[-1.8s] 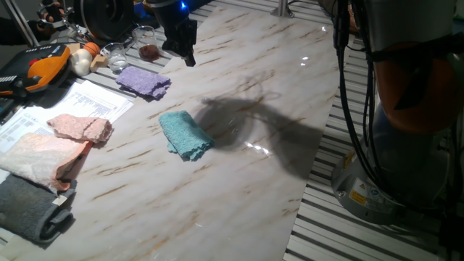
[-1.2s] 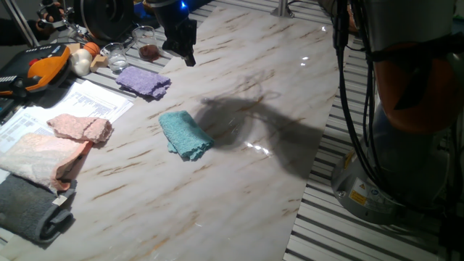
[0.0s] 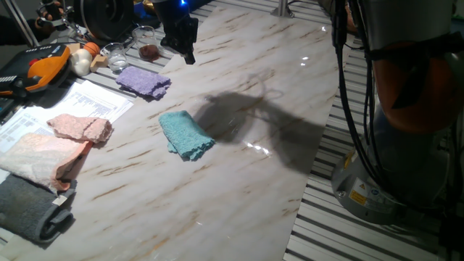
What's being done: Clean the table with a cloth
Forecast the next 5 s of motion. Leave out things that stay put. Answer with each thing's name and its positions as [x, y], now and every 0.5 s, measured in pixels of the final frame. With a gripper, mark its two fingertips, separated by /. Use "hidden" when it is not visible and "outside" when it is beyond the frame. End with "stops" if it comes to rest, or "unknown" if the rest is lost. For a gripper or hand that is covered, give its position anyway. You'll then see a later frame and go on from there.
gripper: [190, 62]/[190, 62] [188, 56]/[188, 56] [189, 56]/[189, 56] [188, 57]/[188, 57] [172, 78]/[181, 72] [166, 100]/[180, 91] [167, 113]/[180, 105] [168, 122]/[182, 114] [169, 124]/[182, 116] [167, 132]/[181, 125] [171, 134]/[177, 130]

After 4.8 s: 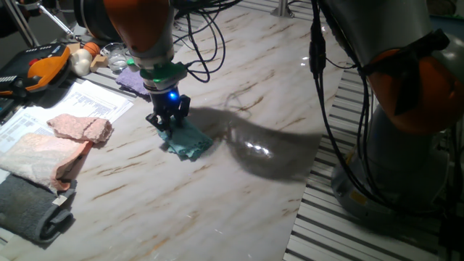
teal cloth: [185, 138] [186, 130] [187, 122] [193, 113] [199, 105] [208, 96] [215, 95] [215, 102] stops
gripper: [168, 135]/[179, 128] [173, 131]/[176, 129] [175, 120]/[178, 118] [180, 108]/[182, 106] [188, 101]/[190, 99] [198, 93]/[200, 90] [205, 92]/[207, 89] [204, 98]/[206, 96] [202, 109]/[204, 106] [206, 101]/[208, 99] [210, 97]/[211, 94]

